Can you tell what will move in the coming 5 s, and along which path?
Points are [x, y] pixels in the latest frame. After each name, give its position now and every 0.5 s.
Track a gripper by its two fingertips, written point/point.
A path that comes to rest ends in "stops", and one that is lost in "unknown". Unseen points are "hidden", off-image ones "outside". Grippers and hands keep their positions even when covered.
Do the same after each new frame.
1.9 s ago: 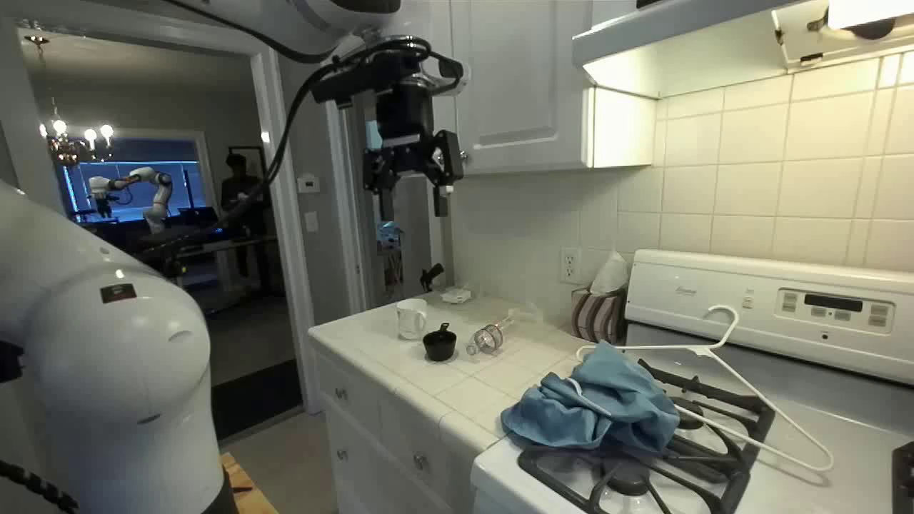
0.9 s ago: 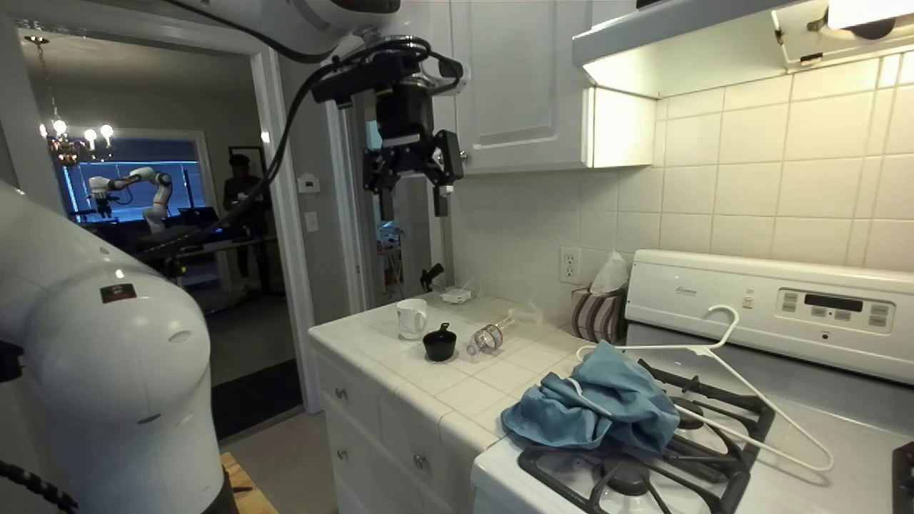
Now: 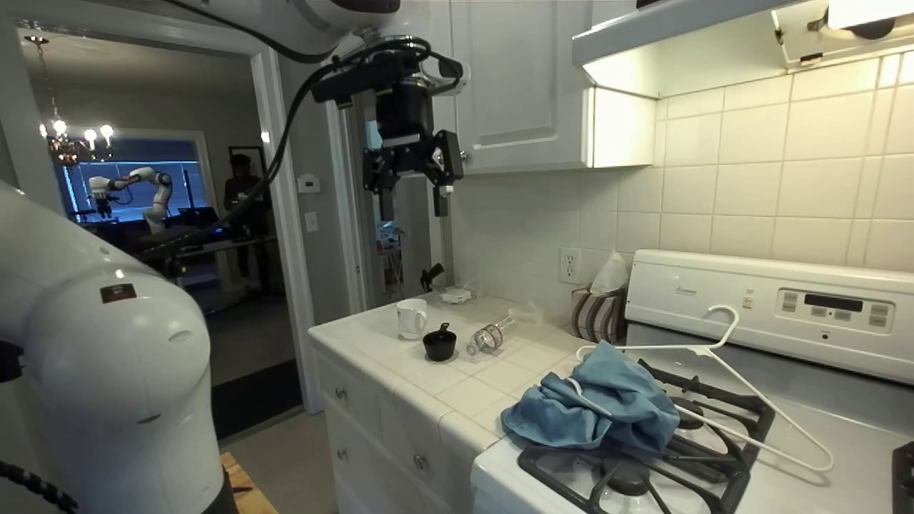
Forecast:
gripper: [443, 215]/[394, 220] [443, 215]/[394, 220] [443, 215]/[394, 220] [442, 215]/[394, 220] [455, 230]/[426, 228] [462, 271]/[436, 267] [460, 282]/[435, 278] [465, 307]/[439, 302] [461, 325]/[437, 319] [463, 341]/[440, 334] [465, 343]/[442, 337]

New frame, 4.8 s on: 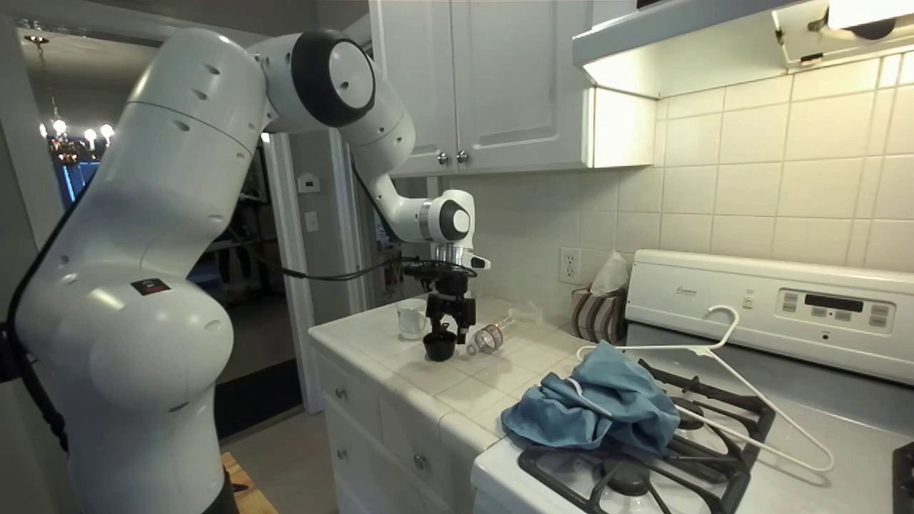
gripper: [461, 343]/[438, 337] [473, 344]/[450, 338] [471, 345]/[447, 339] [471, 344]/[450, 339] [470, 347]/[449, 343] [466, 349]/[445, 345] [465, 349]/[448, 345] [467, 347]/[453, 344] stops

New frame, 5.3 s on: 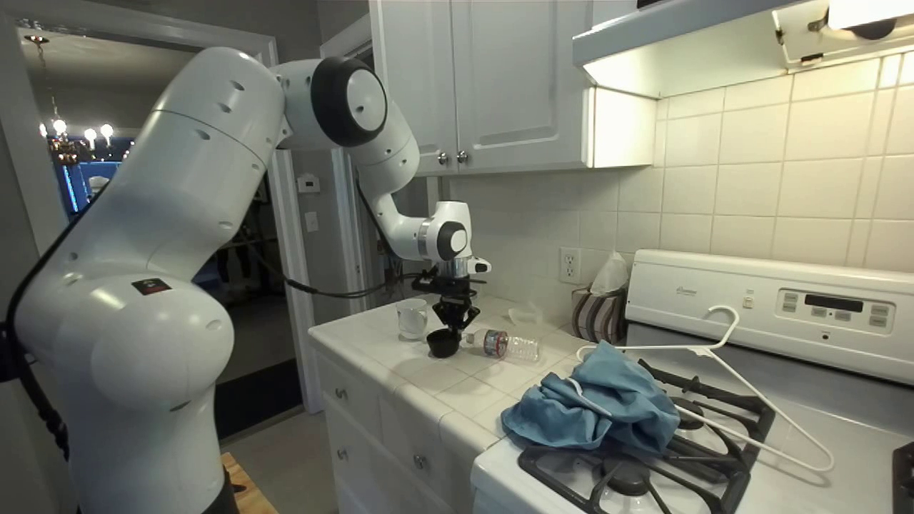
black measuring cup: [444, 341] [443, 341] [443, 340] [441, 333] [438, 327] [434, 318] [431, 312] [430, 305] [430, 304] [430, 301] [428, 293]
gripper: [458, 340]/[457, 340] [458, 341]/[457, 340] [457, 339]/[456, 339] [456, 333]/[455, 333] [453, 329]/[452, 329] [448, 319]/[447, 319] [446, 312]/[445, 312] [444, 304]/[444, 304] [444, 304]/[444, 304] [445, 302]/[444, 302] [441, 290]/[441, 290]

